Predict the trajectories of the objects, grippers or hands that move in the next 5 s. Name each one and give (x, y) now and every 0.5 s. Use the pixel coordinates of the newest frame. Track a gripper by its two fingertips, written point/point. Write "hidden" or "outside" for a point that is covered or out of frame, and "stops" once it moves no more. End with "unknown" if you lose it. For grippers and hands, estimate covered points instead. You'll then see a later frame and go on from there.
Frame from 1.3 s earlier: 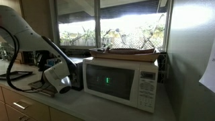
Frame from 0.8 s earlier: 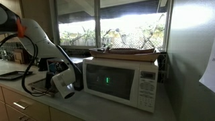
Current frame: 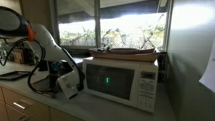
blue bowl: (57, 66) (57, 66) (58, 67) (58, 68) (57, 68) (56, 68) (55, 68) (55, 68) (54, 68) (53, 69) (56, 70)
gripper: (57, 63)/(57, 63) (57, 63)/(57, 63) (58, 64)/(58, 63) (59, 64)/(59, 64) (59, 64)/(58, 64) (56, 65)/(56, 65) (53, 65)/(53, 64) (52, 65)/(52, 64) (51, 65)/(51, 65) (49, 68)/(49, 67) (52, 68)/(51, 68)

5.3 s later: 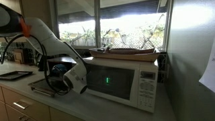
blue bowl: (59, 69) (62, 69) (65, 69) hidden hidden hidden hidden hidden hidden hidden hidden
gripper: (54, 67)/(54, 67) (59, 67)/(58, 67) (62, 68)/(61, 67) (64, 69)/(60, 66) (67, 70)/(61, 63) (66, 69)/(61, 62) (65, 70)/(61, 61) (62, 71)/(59, 63) (59, 72)/(57, 63) (60, 72)/(58, 64) (61, 74)/(57, 66)

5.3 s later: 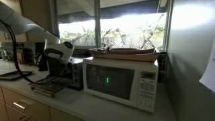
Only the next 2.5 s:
gripper: (60, 74)/(55, 67) (60, 73)/(53, 68) (58, 68)/(49, 64) (55, 60)/(46, 57) (53, 54)/(43, 51) (51, 53)/(41, 50)

